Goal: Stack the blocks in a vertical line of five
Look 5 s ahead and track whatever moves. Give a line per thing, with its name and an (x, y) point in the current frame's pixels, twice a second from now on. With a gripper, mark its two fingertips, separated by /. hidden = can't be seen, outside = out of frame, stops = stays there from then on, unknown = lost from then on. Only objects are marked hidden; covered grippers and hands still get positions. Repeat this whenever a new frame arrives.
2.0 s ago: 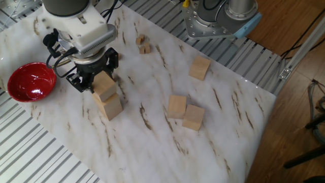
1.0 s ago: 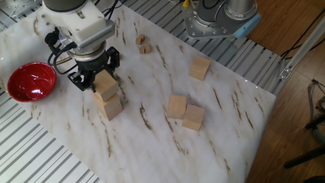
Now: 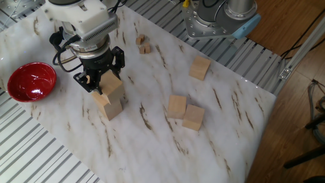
large wooden cube: (111, 87) (111, 86) (110, 85) (109, 85) (108, 85) (107, 86) (106, 86) stops
gripper: (116, 81)/(104, 90) (115, 80)/(104, 89) (114, 79)/(103, 88) (114, 80)/(102, 88) (112, 81)/(100, 89) (112, 81)/(100, 89) (112, 81)/(100, 89) (112, 82)/(100, 90) (111, 82)/(99, 90) (111, 82)/(98, 91) (110, 81)/(95, 92)

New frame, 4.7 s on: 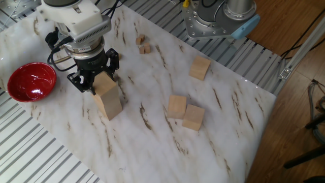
gripper: (111, 81)/(96, 91) (110, 81)/(95, 92) (110, 80)/(92, 93) (111, 77)/(89, 93) (111, 76)/(88, 94) (112, 77)/(89, 95) (114, 75)/(91, 93) (114, 73)/(91, 91) (122, 74)/(96, 91) (133, 79)/(106, 94) (152, 96)/(125, 107)

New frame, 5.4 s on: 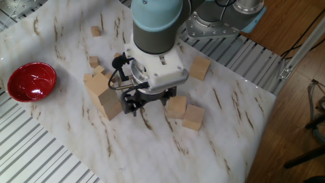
gripper: (163, 103)/(135, 112) (155, 96)/(131, 109) (154, 105)/(135, 119) (172, 114)/(151, 130) (177, 113)/(157, 132) (190, 114)/(174, 138) (185, 98)/(174, 122) (175, 92)/(168, 115) (174, 90)/(170, 114) (179, 90)/(173, 112) (180, 93)/(175, 115)

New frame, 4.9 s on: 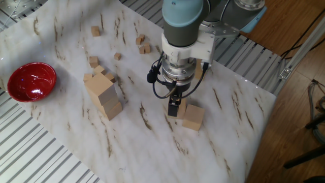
large wooden cube: (177, 107) (177, 107) (177, 107) (175, 110) (171, 109) (168, 109) (163, 111) (158, 114) (152, 117) (148, 116) (138, 104)
gripper: (180, 92)/(175, 114) (180, 95)/(174, 117) (178, 100)/(173, 118) (178, 104)/(174, 116) (175, 102)/(169, 114) (171, 99)/(165, 112) (166, 100)/(158, 112) (160, 105)/(151, 116) (157, 110)/(146, 120) (154, 110)/(142, 119) (146, 99)/(134, 109)

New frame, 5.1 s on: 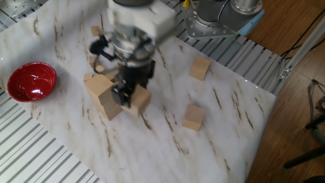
large wooden cube: (136, 101) (132, 90) (127, 76) (122, 63) (119, 66) (118, 67) (113, 67) (106, 67) (100, 70) (97, 73) (98, 76)
gripper: (142, 94)/(130, 105) (134, 73)/(122, 85) (131, 64)/(117, 73) (129, 57)/(113, 66) (126, 59)/(109, 67) (126, 60)/(109, 68) (121, 61)/(105, 68) (111, 62)/(96, 70) (104, 64)/(89, 73) (100, 67)/(86, 77) (104, 71)/(89, 81)

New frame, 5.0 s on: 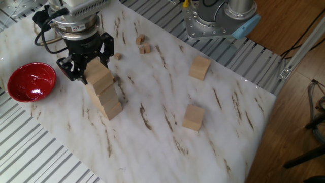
gripper: (103, 71)/(88, 80) (104, 71)/(89, 81) (104, 69)/(89, 80) (103, 69)/(88, 80) (104, 70)/(87, 82) (106, 68)/(85, 84) (108, 65)/(84, 84) (108, 61)/(83, 79) (107, 59)/(82, 77) stops

